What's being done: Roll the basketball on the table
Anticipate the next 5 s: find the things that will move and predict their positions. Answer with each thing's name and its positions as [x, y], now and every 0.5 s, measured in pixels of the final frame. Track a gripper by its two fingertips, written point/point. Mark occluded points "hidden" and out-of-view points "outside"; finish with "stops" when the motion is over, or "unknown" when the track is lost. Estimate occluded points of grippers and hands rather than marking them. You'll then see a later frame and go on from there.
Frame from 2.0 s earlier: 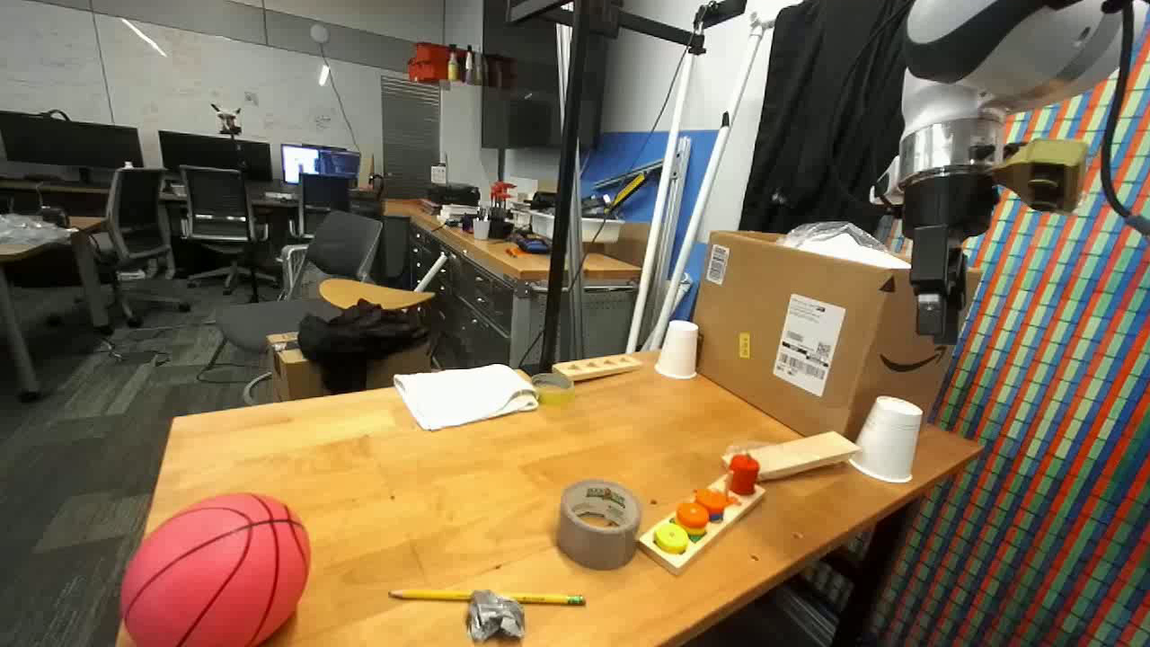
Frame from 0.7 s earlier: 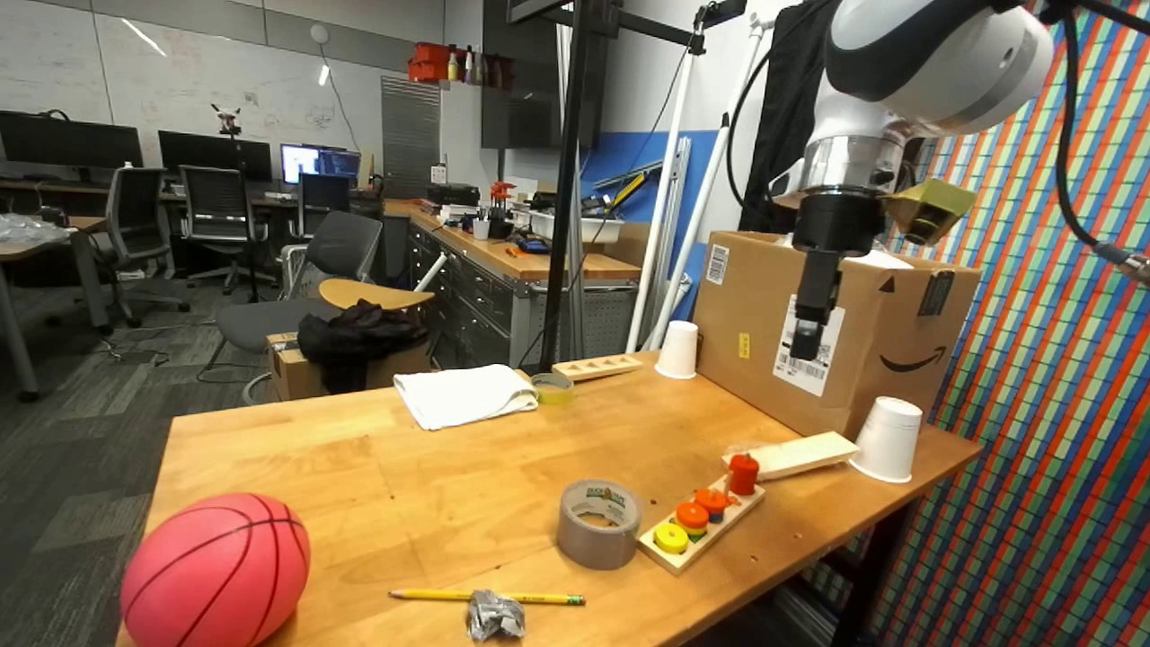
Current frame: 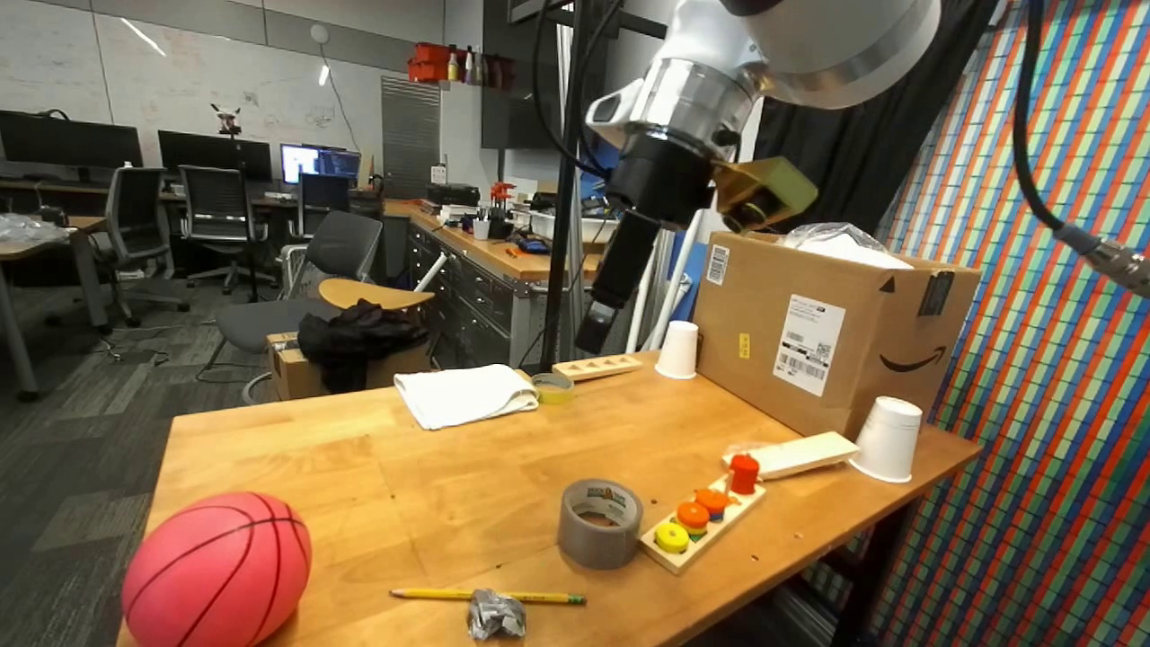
pink basketball: [217, 573] [217, 573] [217, 573] [217, 573] [217, 573] [217, 573] [217, 573] [220, 572] [262, 540] [378, 472] [503, 443]
gripper: [590, 336]/[585, 349] [434, 343]/[438, 379] [140, 415]/[131, 499] [14, 450]/[13, 527] [85, 467]/[91, 511] [125, 504]/[133, 534] [143, 537]/[149, 559] [157, 536]/[160, 549] [235, 492]/[235, 491] [446, 375]/[448, 378] [495, 252]/[496, 256]

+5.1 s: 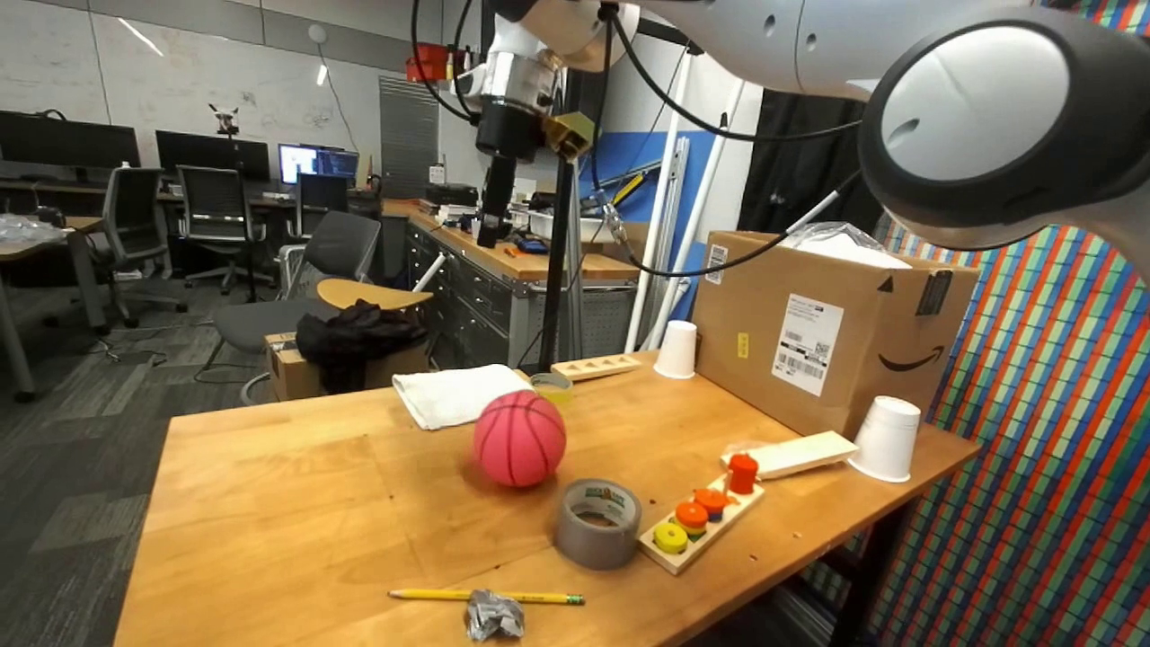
pink basketball: [519, 439] [619, 427] [686, 444] [664, 451] [659, 457] [659, 459] [658, 461] [666, 452] [677, 439] [690, 429] [699, 430]
gripper: [488, 245]/[489, 248] [462, 270]/[466, 271] [531, 332]/[534, 339] [569, 381]/[571, 388] [588, 409]/[607, 412] [604, 431]/[651, 425] [625, 477]/[688, 462] [619, 474]/[685, 460] [682, 431]/[740, 415] [690, 355]/[743, 349] [667, 340]/[719, 340]

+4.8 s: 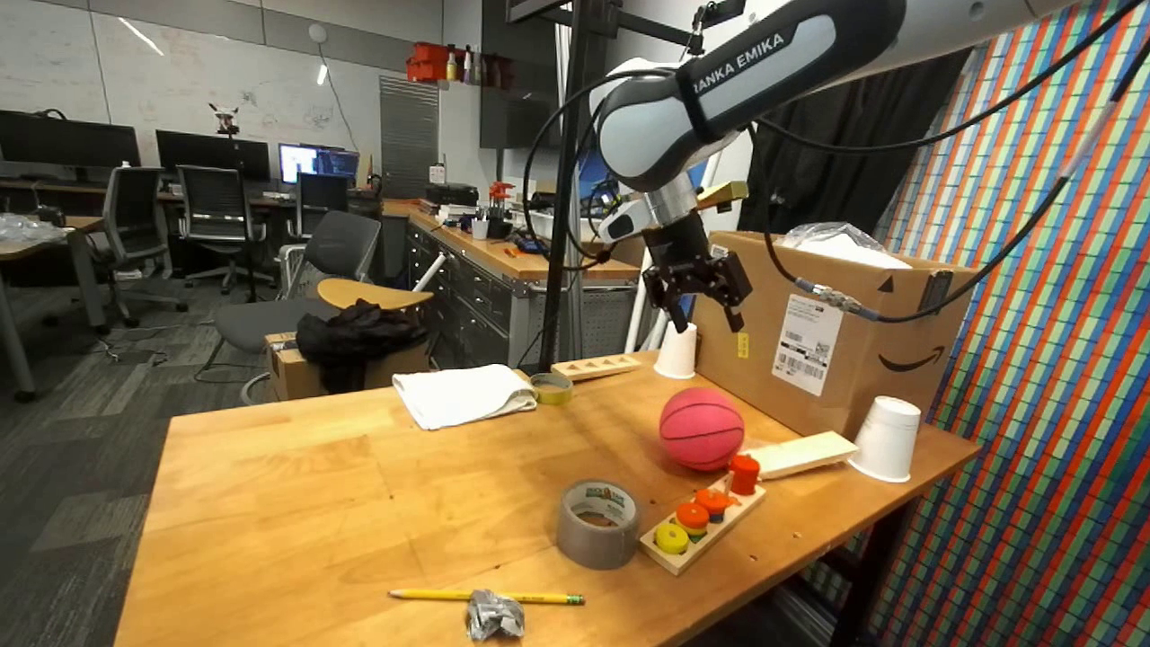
pink basketball: [701, 428] [696, 433] [694, 435] [694, 436] [694, 435] [694, 436] [694, 437] [694, 437] [697, 427] [703, 411] [734, 398]
gripper: [686, 330]/[737, 329] [629, 365]/[684, 368] [605, 389]/[666, 398] [639, 403]/[701, 417] [660, 425]/[728, 447] [649, 461]/[726, 487] [635, 449]/[708, 478] [634, 453]/[704, 478] [639, 441]/[702, 462] [702, 365]/[750, 389] [713, 317]/[753, 345]

